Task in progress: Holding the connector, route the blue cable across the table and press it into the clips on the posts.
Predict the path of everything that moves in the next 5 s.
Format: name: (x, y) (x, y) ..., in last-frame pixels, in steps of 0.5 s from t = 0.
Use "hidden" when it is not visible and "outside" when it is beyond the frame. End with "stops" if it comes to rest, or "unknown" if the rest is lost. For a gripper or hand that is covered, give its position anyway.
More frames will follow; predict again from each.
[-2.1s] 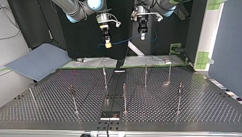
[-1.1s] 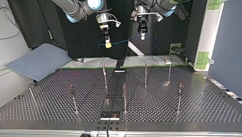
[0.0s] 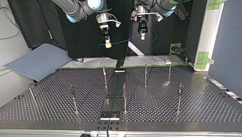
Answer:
blue cable: (139, 36) (139, 36) (140, 36) (140, 36) (143, 37) (147, 40) (153, 45) (158, 50) (163, 57) (169, 64) (172, 73)
robot's left gripper: (143, 39) (143, 39) (143, 39) (143, 39) (145, 39) (153, 44) (162, 46) (165, 52) (172, 57) (187, 66) (189, 73)
robot's right gripper: (109, 45) (111, 41) (111, 40) (111, 40) (111, 42) (116, 51) (125, 57) (134, 61) (139, 65) (141, 69) (146, 73)

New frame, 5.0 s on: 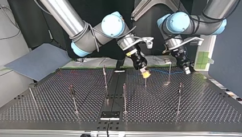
blue cable: (172, 73) (175, 78) (175, 83) (175, 84) (174, 84) (174, 83) (173, 82) (172, 80) (171, 81) stops
robot's left gripper: (189, 73) (192, 78) (195, 83) (198, 88) (197, 90) (193, 88) (190, 83) (190, 82) (189, 81) (193, 84) (193, 95)
robot's right gripper: (146, 73) (150, 76) (152, 80) (151, 81) (151, 83) (150, 84) (152, 83) (149, 77) (144, 80) (143, 80) (143, 83)

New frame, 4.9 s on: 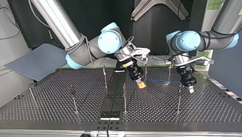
blue cable: (171, 81) (171, 82) (173, 84) stops
robot's left gripper: (192, 92) (196, 98) (201, 101) (204, 103) (206, 101) (200, 92) (197, 87) (191, 79) (182, 80) (178, 82) (177, 82)
robot's right gripper: (142, 82) (143, 84) (143, 87) (141, 89) (141, 89) (140, 87) (140, 87) (139, 87) (138, 87) (138, 88) (136, 88)

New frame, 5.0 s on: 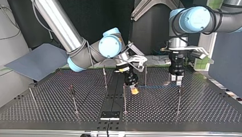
blue cable: (173, 86) (173, 86) (174, 87) (174, 87) (174, 86) (172, 79) (170, 70) (168, 66) (168, 66) (168, 68) (168, 68)
robot's left gripper: (177, 82) (172, 86) (168, 90) (168, 91) (168, 90) (169, 83) (164, 74) (159, 66) (155, 68) (155, 70) (156, 70)
robot's right gripper: (136, 88) (135, 89) (135, 89) (135, 89) (135, 89) (137, 86) (134, 77) (131, 67) (130, 66) (130, 66) (130, 68)

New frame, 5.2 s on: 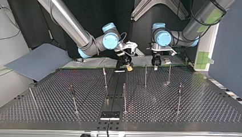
blue cable: (168, 68) (168, 68) (166, 70) (165, 74) (164, 74) (164, 74) (162, 73) (162, 73) (161, 74) stops
robot's left gripper: (156, 70) (157, 71) (157, 75) (160, 81) (160, 79) (158, 74) (157, 71) (156, 64) (149, 59) (140, 63) (131, 63)
robot's right gripper: (130, 67) (129, 67) (126, 69) (122, 71) (120, 72) (119, 73) (118, 73) (117, 73) stops

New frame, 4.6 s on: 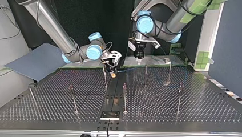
blue cable: (160, 74) (160, 74) (160, 74) (160, 74) (160, 74) (160, 74) (159, 75) (158, 75) (157, 76) (154, 77) (152, 78)
robot's left gripper: (137, 63) (131, 64) (131, 70) (133, 74) (133, 74) (134, 74) (134, 74) (135, 74) (137, 77) (140, 81) (142, 88)
robot's right gripper: (115, 73) (115, 73) (115, 73) (115, 73) (115, 73) (115, 73) (114, 74) (112, 77) (108, 75) (102, 78) (98, 80)

